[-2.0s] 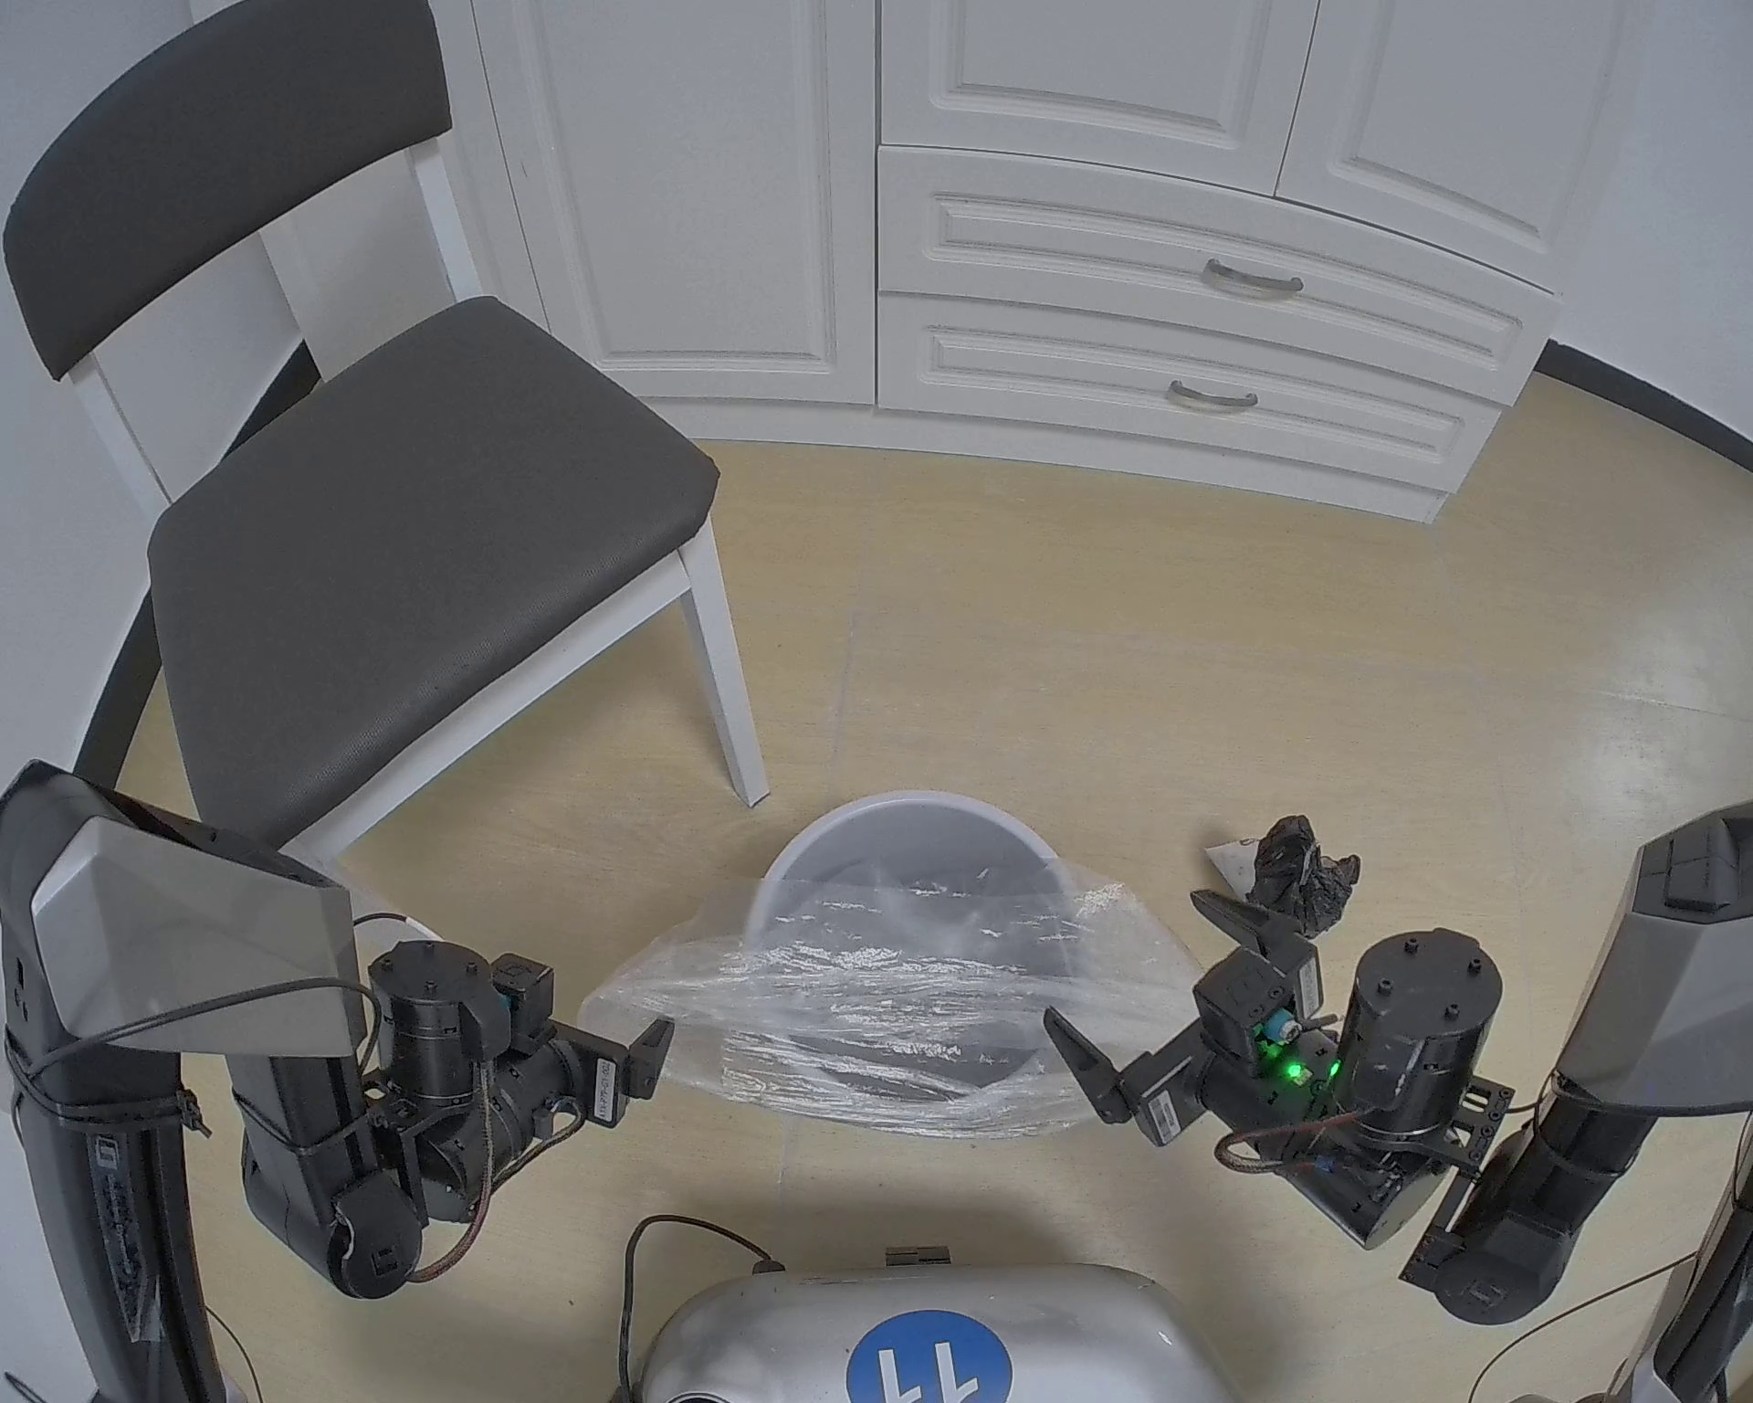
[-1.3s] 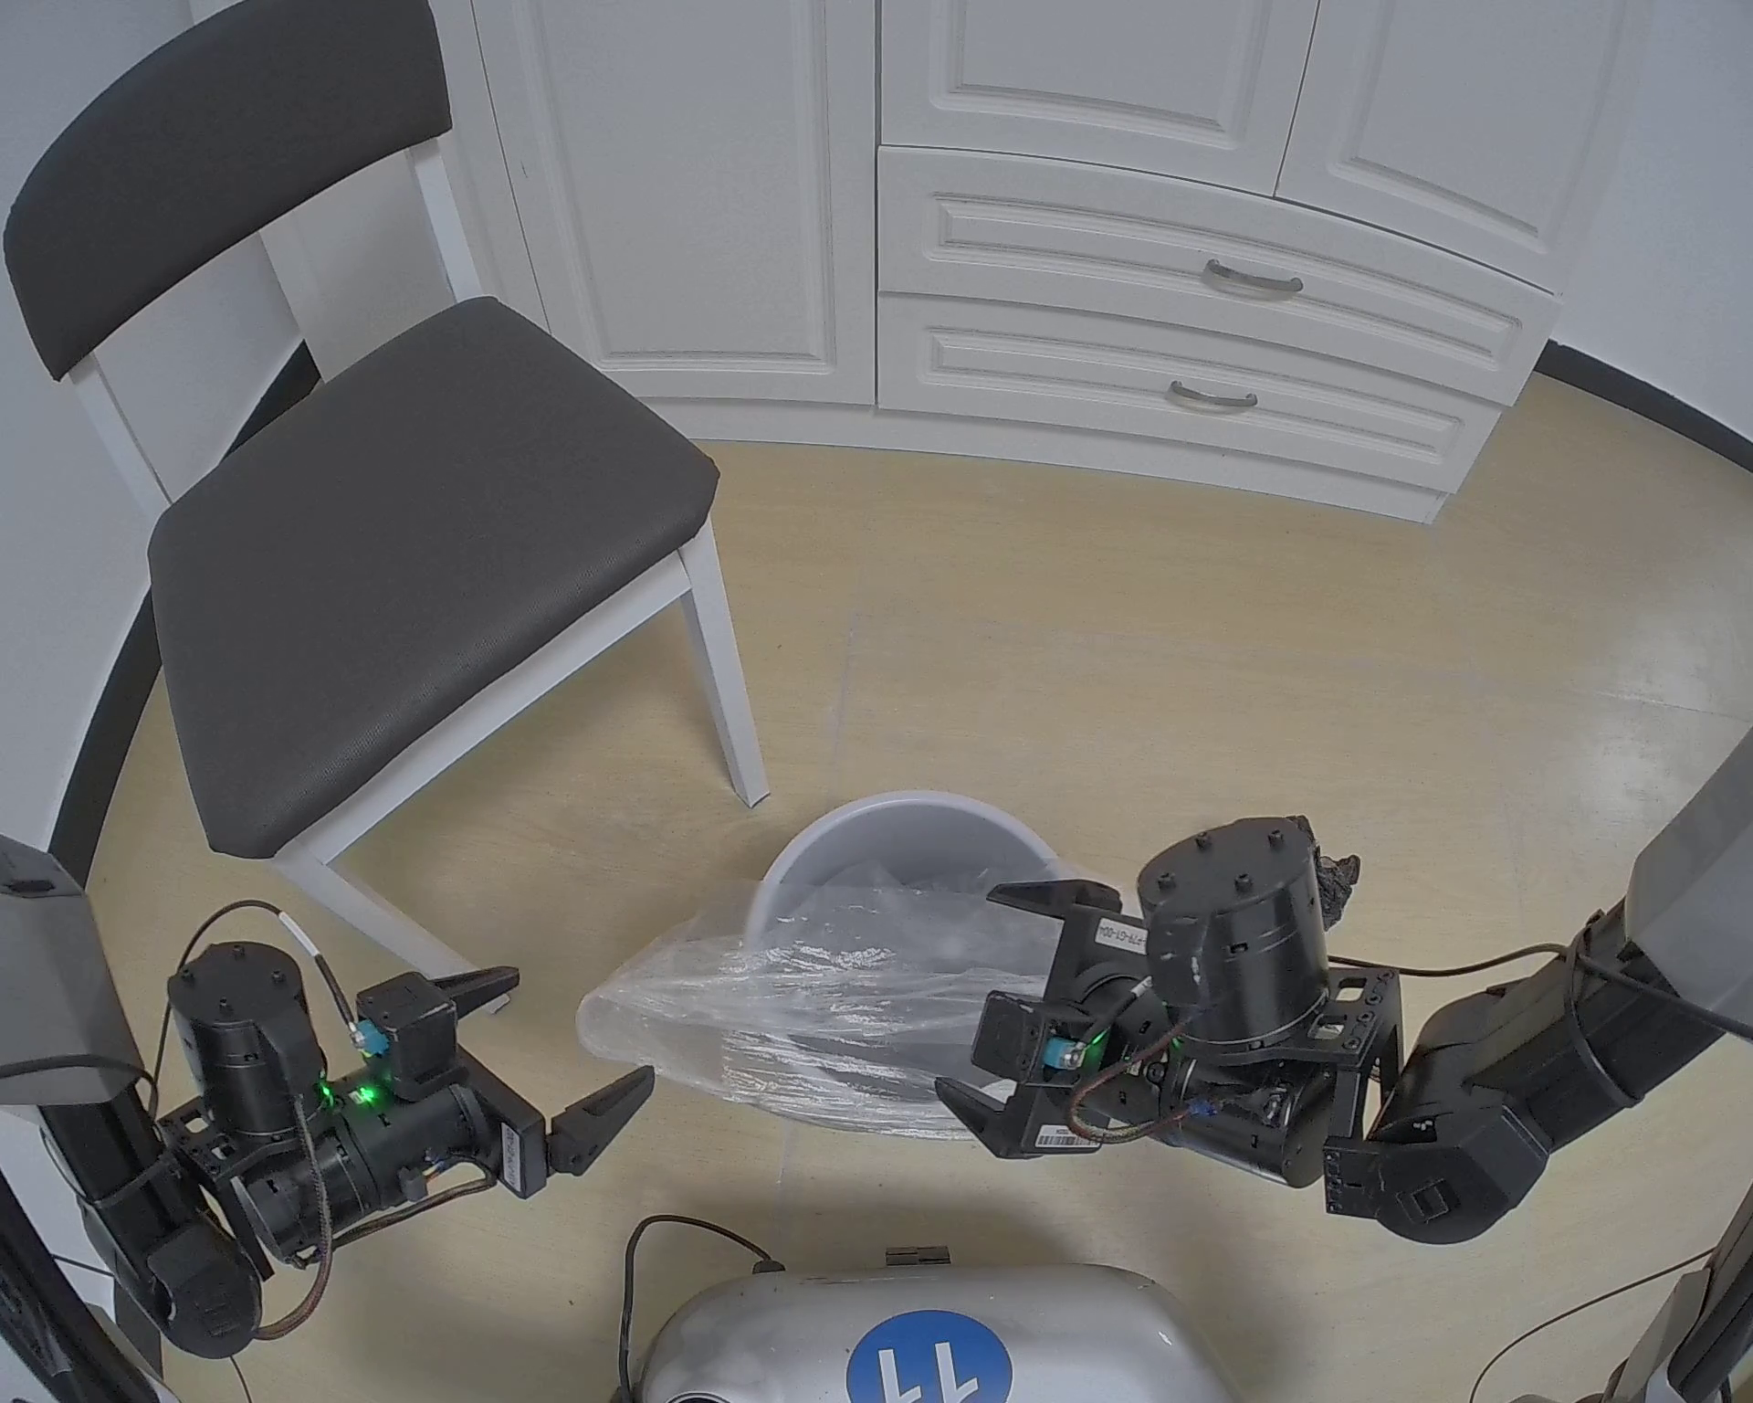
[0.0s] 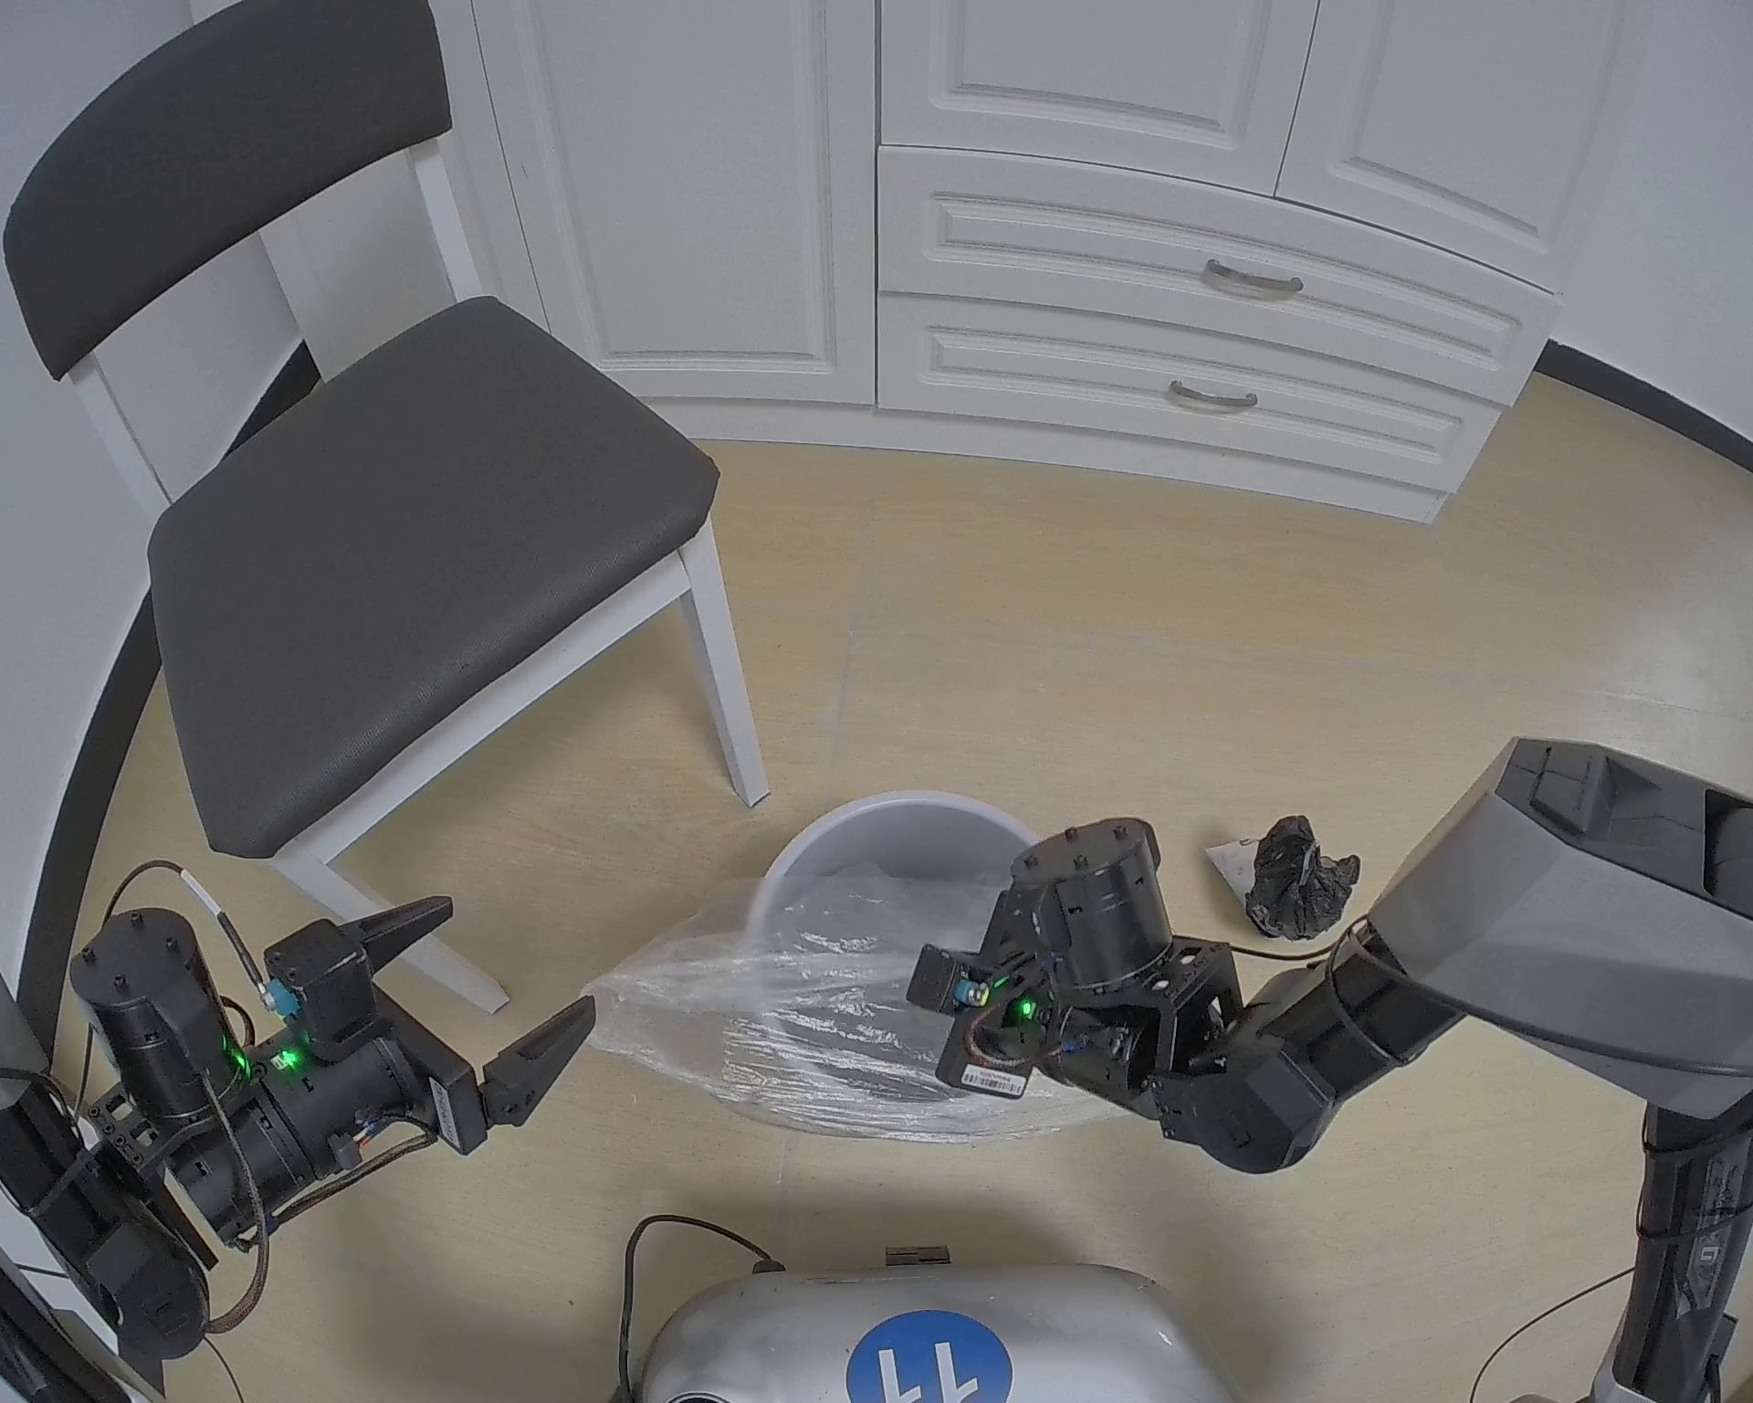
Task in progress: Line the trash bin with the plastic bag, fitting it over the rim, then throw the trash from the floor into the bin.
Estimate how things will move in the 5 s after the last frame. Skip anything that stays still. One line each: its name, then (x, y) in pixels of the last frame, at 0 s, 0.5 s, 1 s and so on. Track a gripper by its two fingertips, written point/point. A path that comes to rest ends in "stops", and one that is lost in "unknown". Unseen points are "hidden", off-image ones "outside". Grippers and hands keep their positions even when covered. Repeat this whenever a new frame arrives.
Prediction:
clear plastic bag: (904, 1003) (914, 959) (924, 916) (919, 913) (915, 913) (916, 913) (920, 913) (922, 916) (923, 920) (923, 931) (924, 953)
robot's left gripper: (446, 911)/(583, 1005) (435, 903)/(572, 994) (424, 894)/(559, 976) (425, 896)/(559, 976) (434, 905)/(568, 987) (484, 867)/(634, 916) (613, 786)/(758, 820) (630, 784)/(761, 786) (624, 808)/(746, 809) (605, 803)/(721, 797) (614, 831)/(728, 826)
robot's right gripper: (936, 970)/(938, 962) (916, 753)/(922, 747) (930, 658)/(936, 654) (902, 695)/(969, 652) (951, 818)/(1074, 716) (1011, 826)/(1163, 805) (1053, 804)/(1189, 796) (1077, 821)/(1203, 817) (1075, 831)/(1198, 828) (1064, 833)/(1184, 832) (1081, 834)/(1195, 836)

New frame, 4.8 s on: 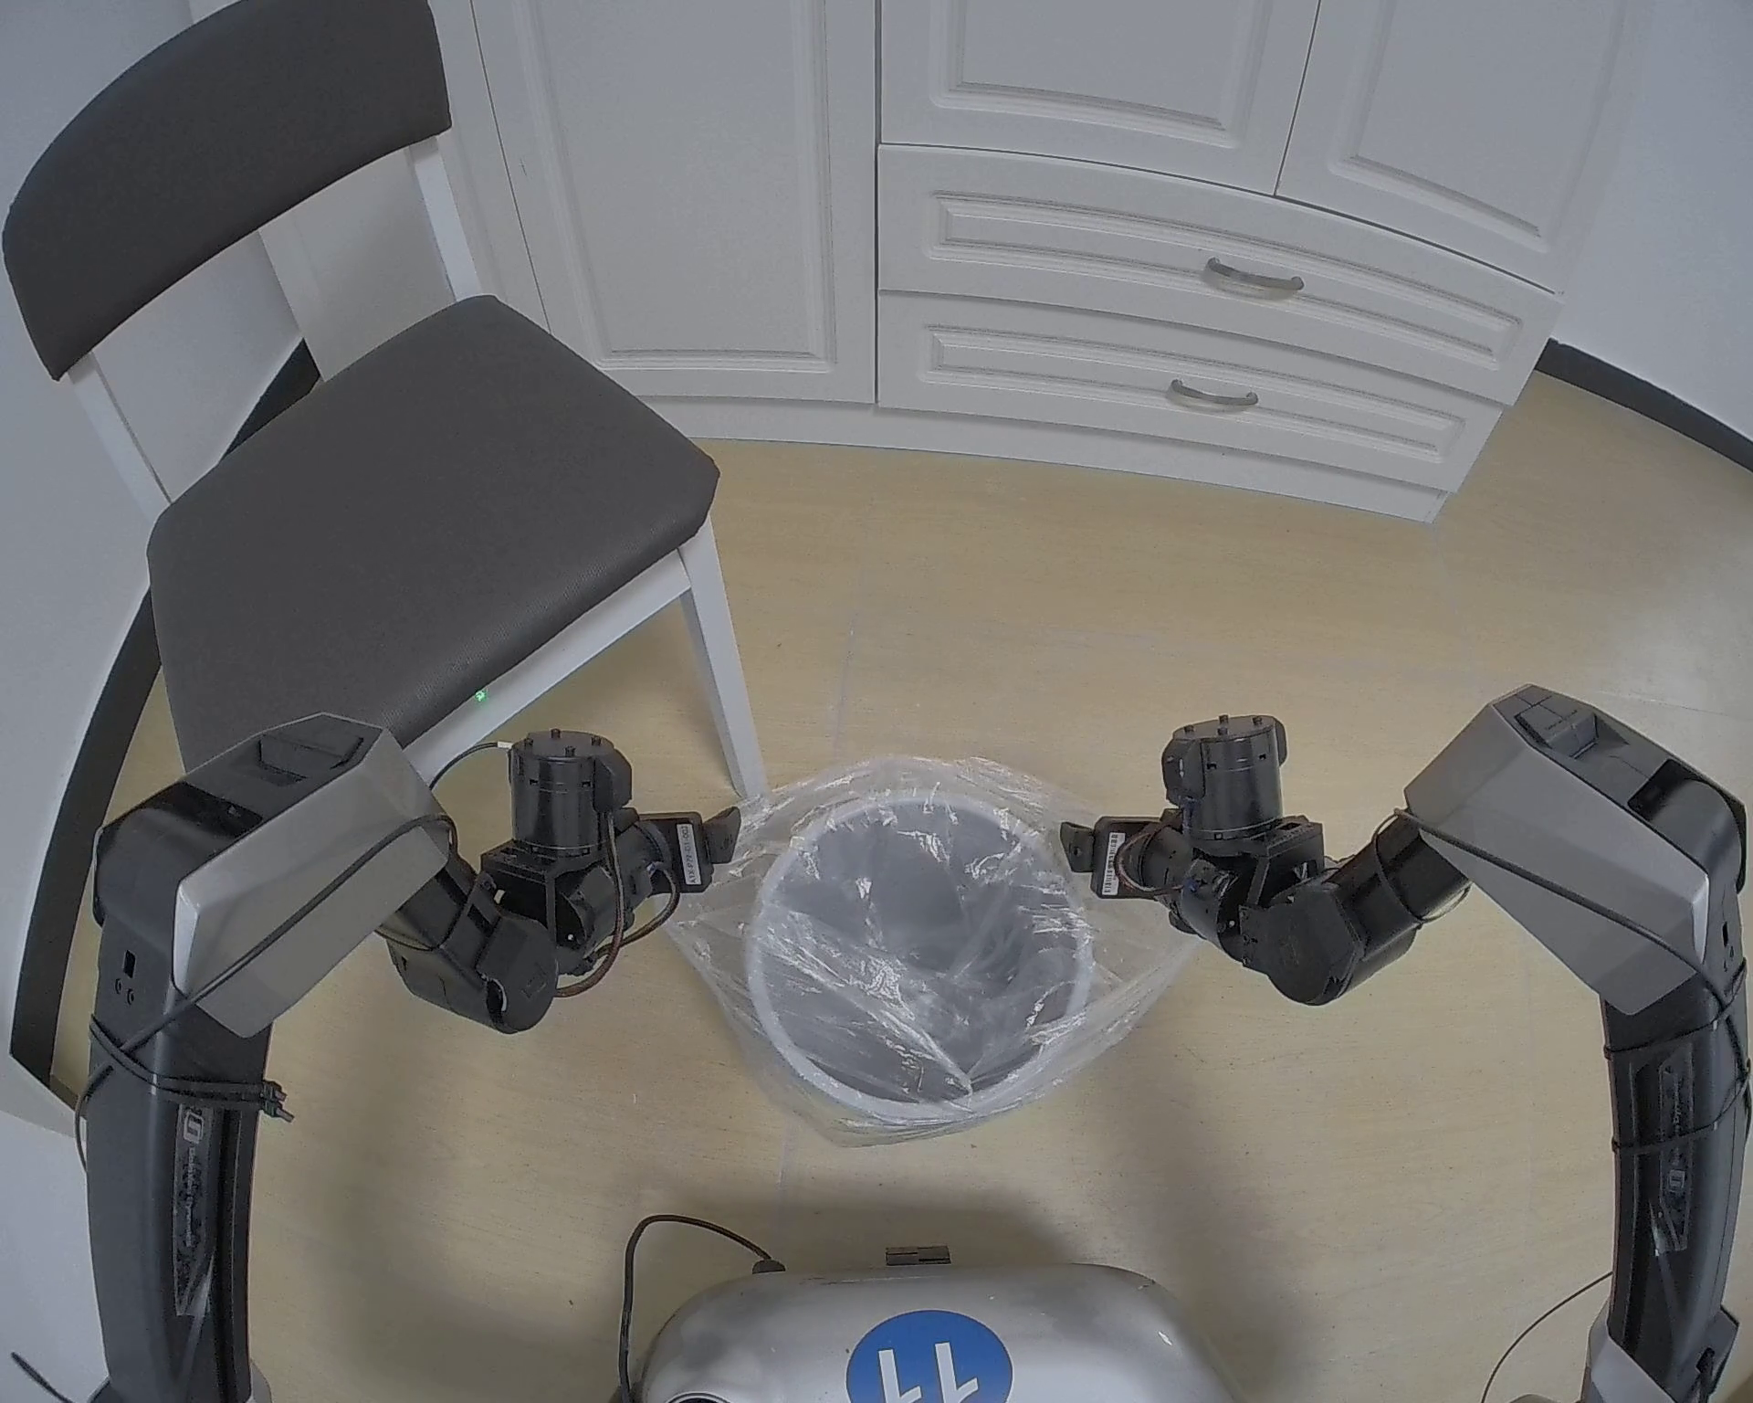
clear plastic bag: (923, 943) (926, 967) (924, 967) (923, 967) (918, 970) (915, 970) (912, 984) stops
robot's left gripper: (612, 823)/(727, 817) (616, 852)/(729, 850) (589, 844)/(710, 856) (624, 909)/(746, 943) (612, 889)/(735, 920) (584, 878)/(708, 911) (590, 921)/(708, 954) (609, 955)/(721, 984) (596, 957)/(707, 981) (549, 900)/(666, 945) (490, 798)/(621, 849)
robot's right gripper: (1074, 828)/(1190, 830) (1085, 845)/(1198, 846) (1092, 862)/(1212, 844) (1130, 932)/(1243, 888) (1119, 966)/(1229, 922) (1124, 967)/(1234, 919) (1099, 1016)/(1206, 963) (1083, 1051)/(1185, 1001) (1088, 1035)/(1193, 986) (1082, 976)/(1199, 912) (977, 981)/(1086, 876)

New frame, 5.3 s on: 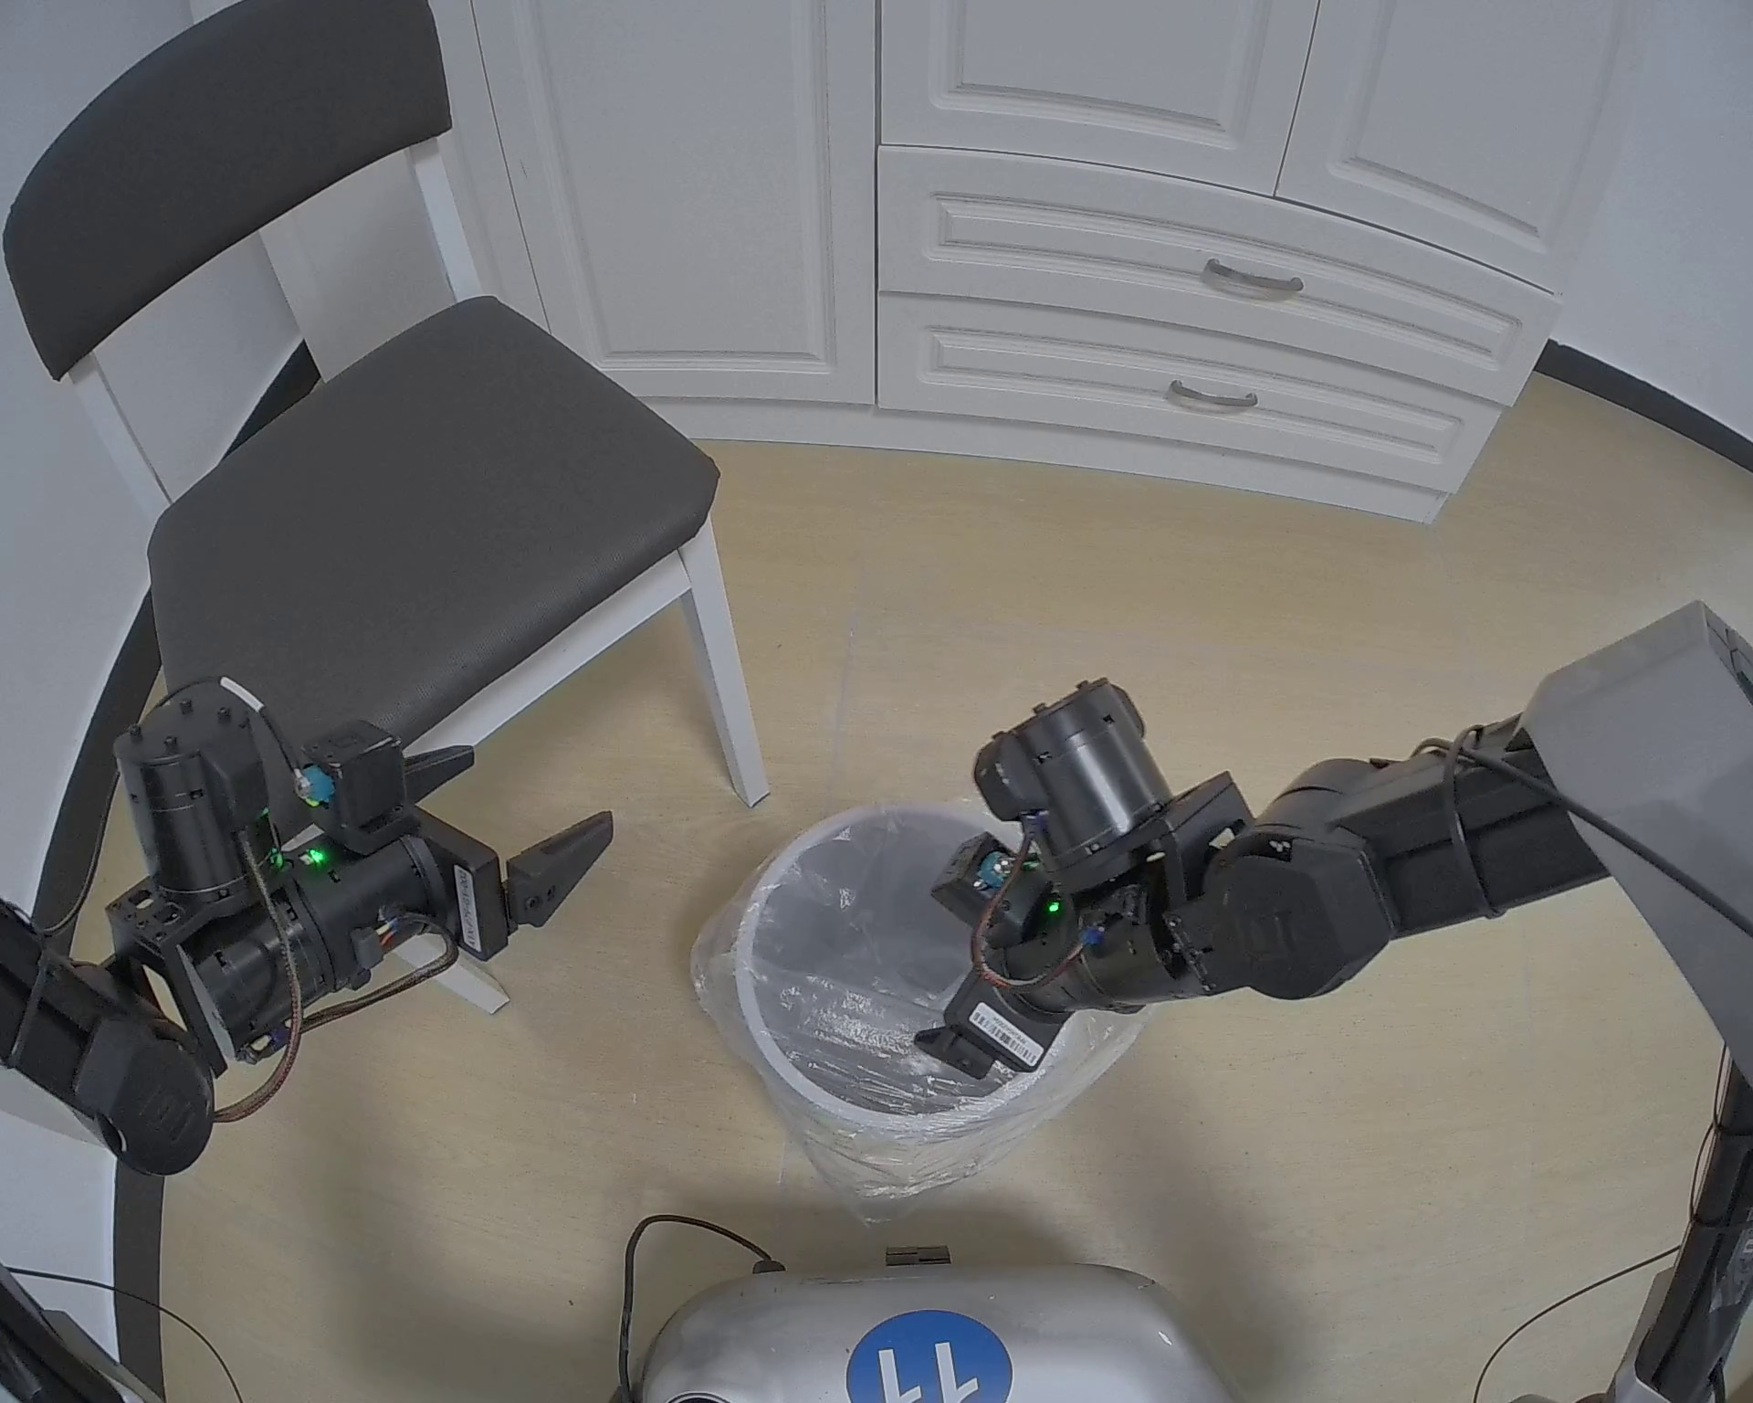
clear plastic bag: (912, 989) (913, 989) (915, 989) (913, 992) (911, 995) (909, 997) (906, 993) (901, 986) (907, 976) (929, 943) (929, 943)
round light grey trash bin: (912, 965) (912, 965) (912, 965) (912, 965) (912, 965) (912, 965) (912, 965) (912, 964) (915, 954) (929, 921) (929, 921)
robot's left gripper: (468, 760)/(601, 822) (427, 717)/(566, 783) (427, 723)/(565, 790) (429, 728)/(567, 796) (429, 734)/(567, 804) (429, 737)/(568, 807) (431, 738)/(569, 807) (431, 736)/(569, 804) (431, 736)/(569, 804) (425, 732)/(564, 800) (409, 718)/(548, 784)
robot's right gripper: (930, 1035)/(1016, 902) (850, 1084)/(929, 967) (833, 1056)/(914, 957) (880, 1012)/(884, 1007) (864, 1069)/(868, 1063) (827, 1131)/(830, 1124) (812, 1154)/(816, 1148) (799, 1132)/(803, 1126) (803, 1149)/(813, 1134) (755, 1227)/(823, 1111) (743, 1200)/(819, 1070)

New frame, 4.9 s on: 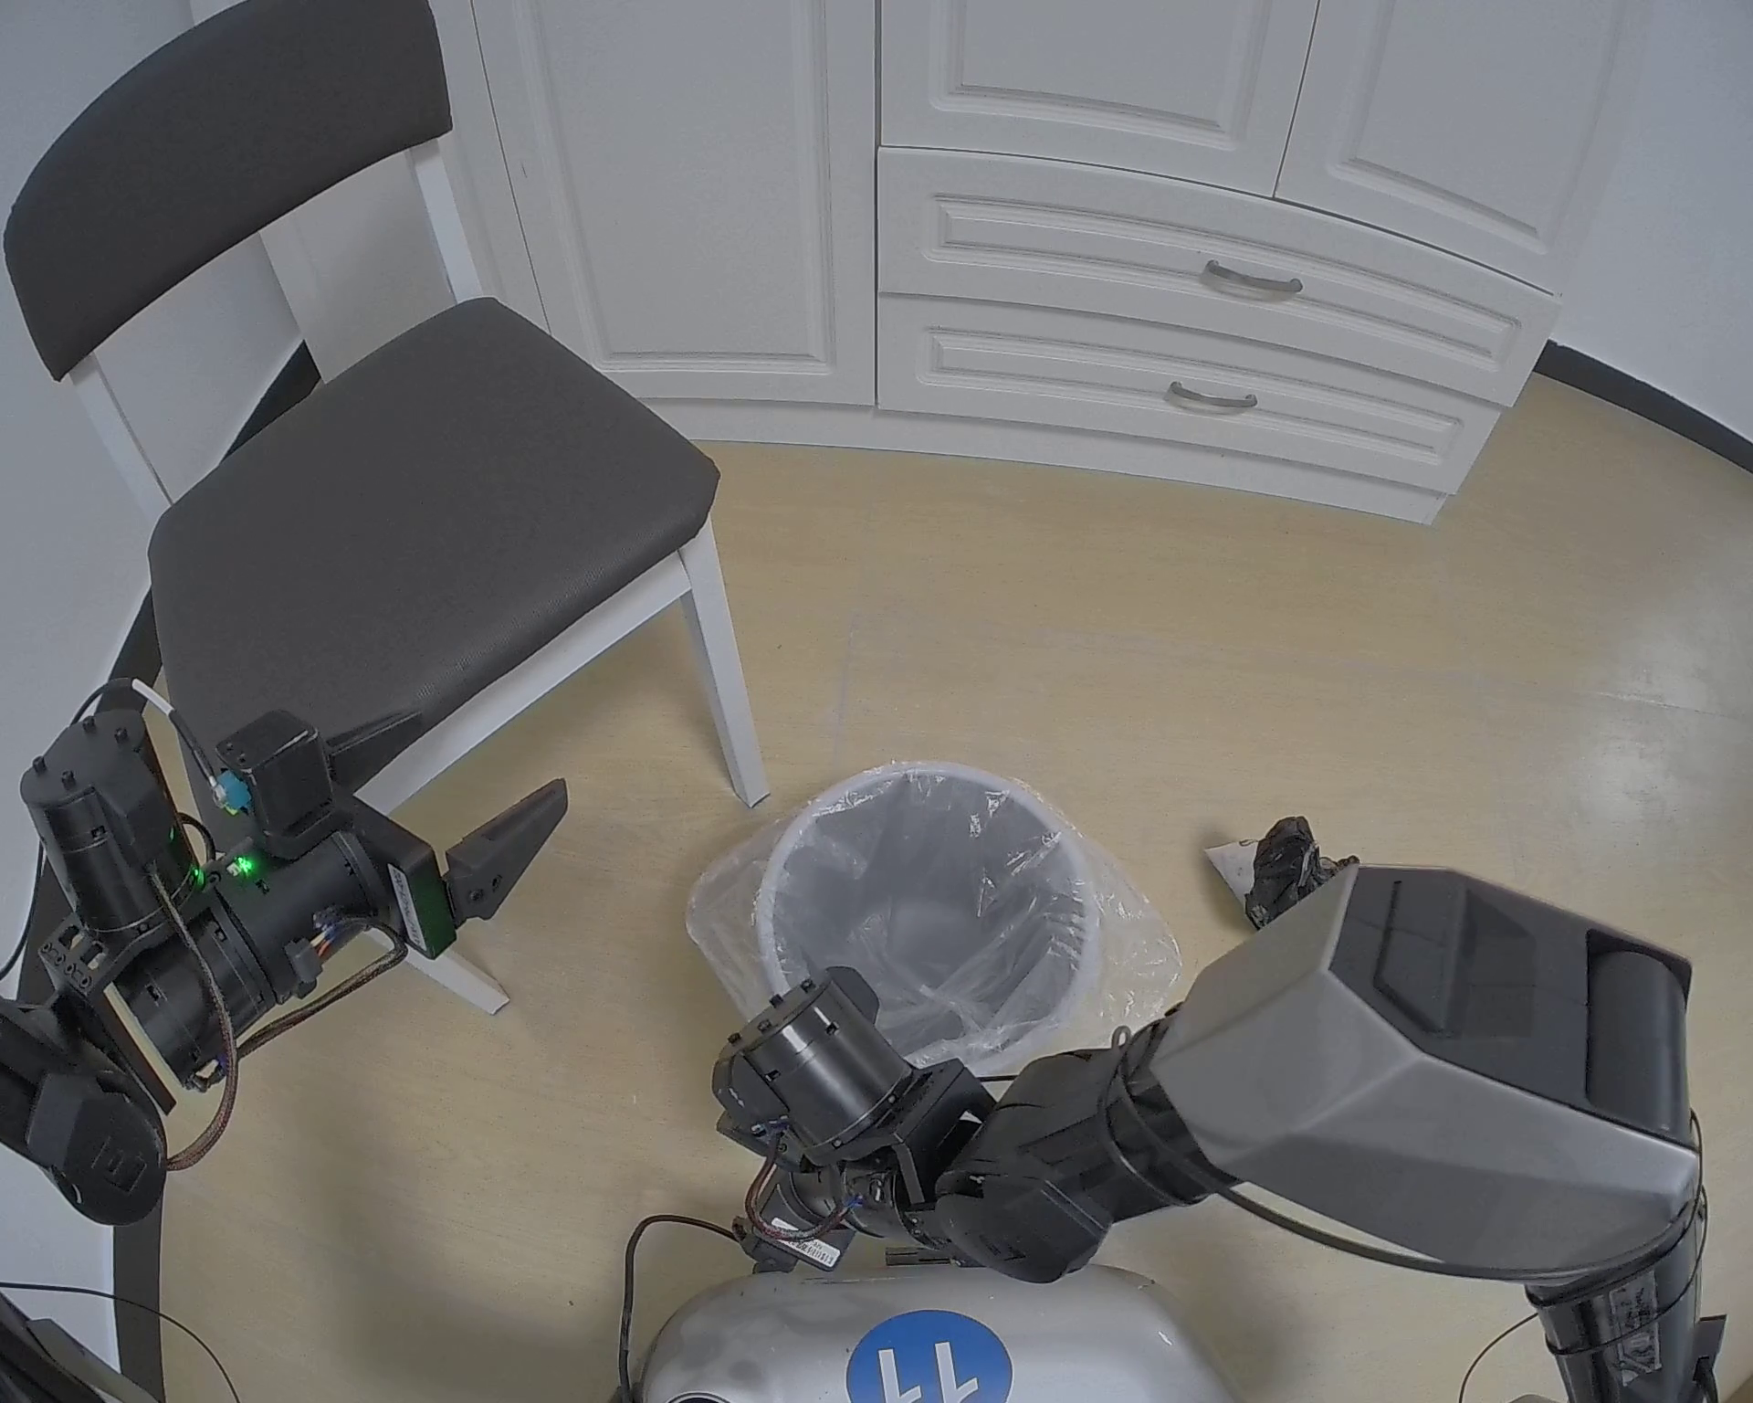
robot's left gripper: (415, 723)/(553, 790) (386, 704)/(522, 764) (391, 713)/(526, 773) stops
robot's right gripper: (746, 1217)/(818, 1090) (742, 1008)/(844, 884) (858, 929)/(958, 829) (936, 988)/(1024, 886) (1026, 1022)/(1108, 909) (1011, 1014)/(1095, 891) (1109, 965)/(1195, 854) (1120, 963)/(1206, 863) (1101, 969)/(1187, 885) (1130, 987)/(1213, 893) (1144, 929)/(1243, 826)

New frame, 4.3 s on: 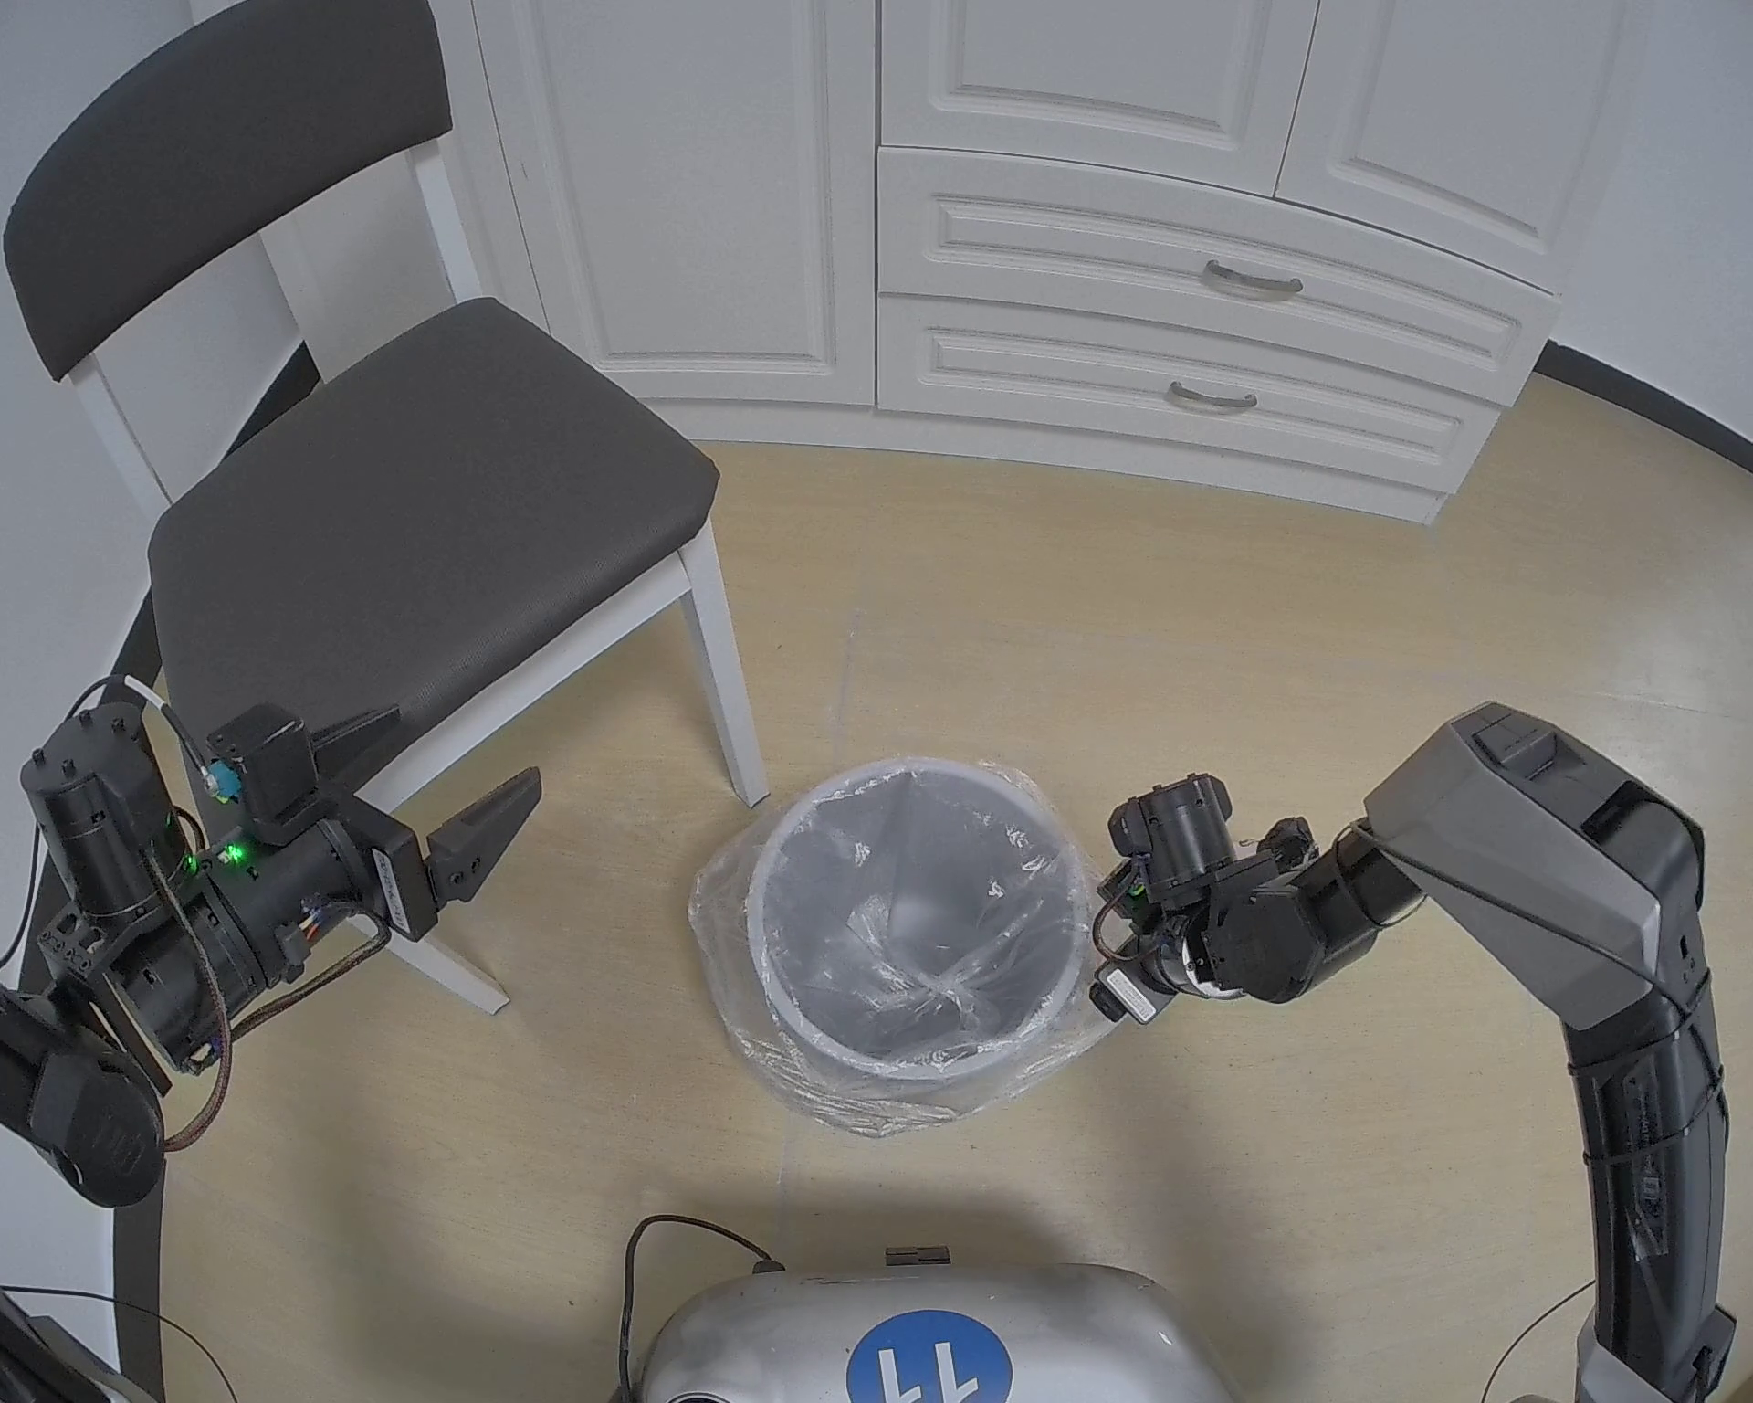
robot's left gripper: (393, 719)/(528, 779) (392, 722)/(527, 783) (421, 762)/(557, 829) (460, 843)/(604, 909) (419, 931)/(565, 999) (393, 921)/(540, 976) (338, 885)/(482, 923) (323, 870)/(468, 895) (299, 878)/(446, 882) (271, 895)/(420, 874) (312, 911)/(466, 888)
robot's right gripper: (1108, 989)/(1192, 903) (1145, 956)/(1234, 855) (1144, 885)/(1269, 809) (1228, 810)/(1351, 771) (1198, 819)/(1339, 748) (1236, 783)/(1375, 739) (1225, 690)/(1340, 674) (1233, 667)/(1340, 638) (1321, 701)/(1424, 658) (1377, 726)/(1477, 718) (1332, 721)/(1432, 714)

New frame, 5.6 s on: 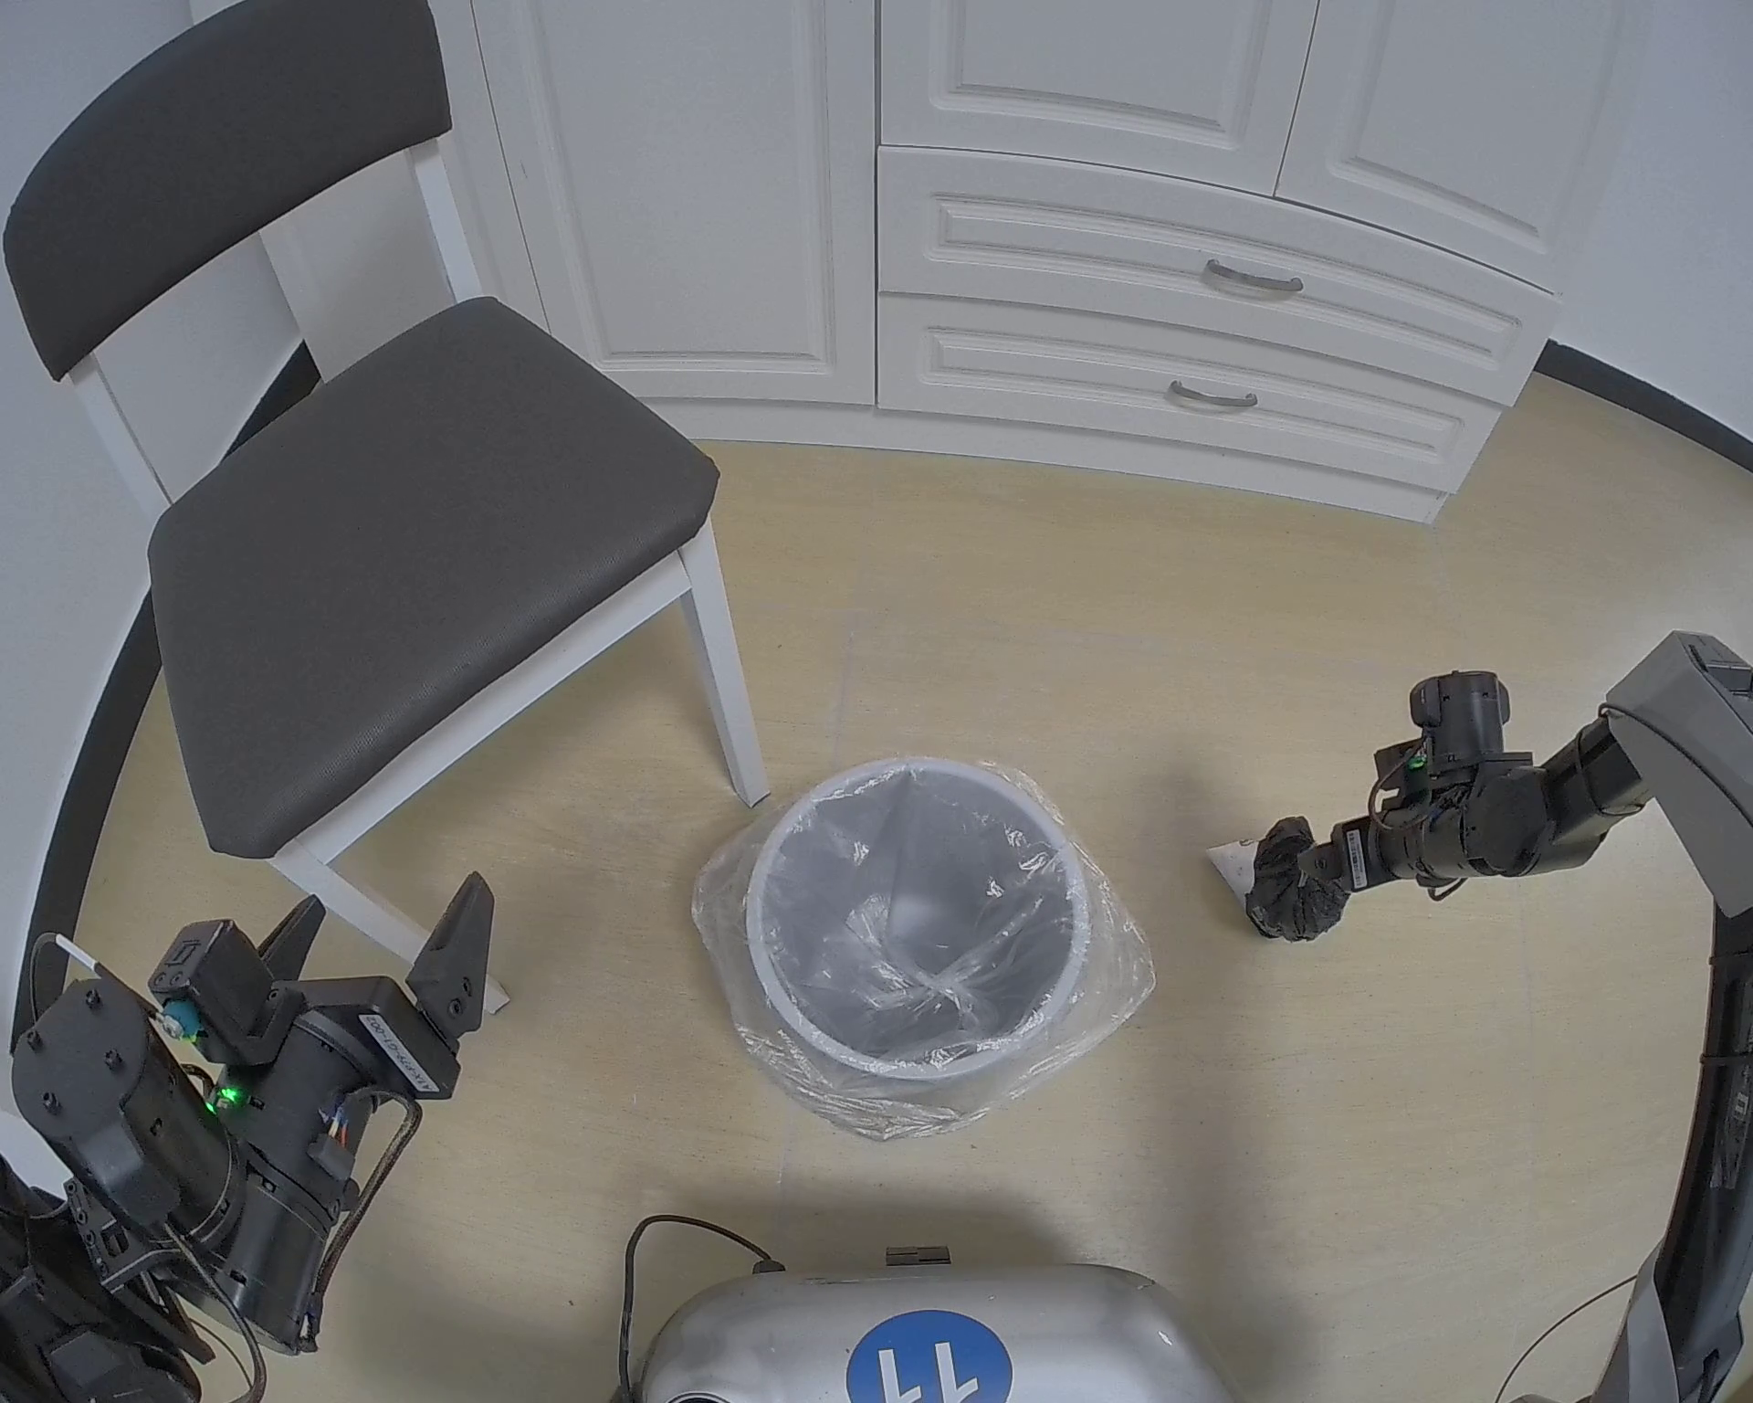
crumpled black and white plastic trash: (1287, 877) (1287, 877) (1274, 867) (1273, 862) (1271, 854) (1274, 830) (1312, 769) (1386, 691) (1459, 681) (1432, 658) (1330, 768)
robot's left gripper: (316, 911)/(472, 888) (316, 910)/(471, 887) (308, 904)/(462, 878) (307, 901)/(461, 875) (307, 900)/(461, 874) (309, 903)/(468, 880) (282, 894)/(443, 870) (306, 822)/(493, 845) (298, 753)/(482, 781) (239, 691)/(404, 718) (187, 685)/(338, 699)
robot's right gripper: (1308, 862)/(1400, 833) (1278, 893)/(1368, 870) (1240, 915)/(1328, 901) (1235, 925)/(1322, 912) (1282, 910)/(1288, 909) (1302, 884)/(1307, 882) (1349, 826)/(1354, 824) (1437, 749)/(1443, 745) (1521, 760)/(1528, 755) (1540, 688)/(1544, 678) (1430, 740)/(1430, 730)

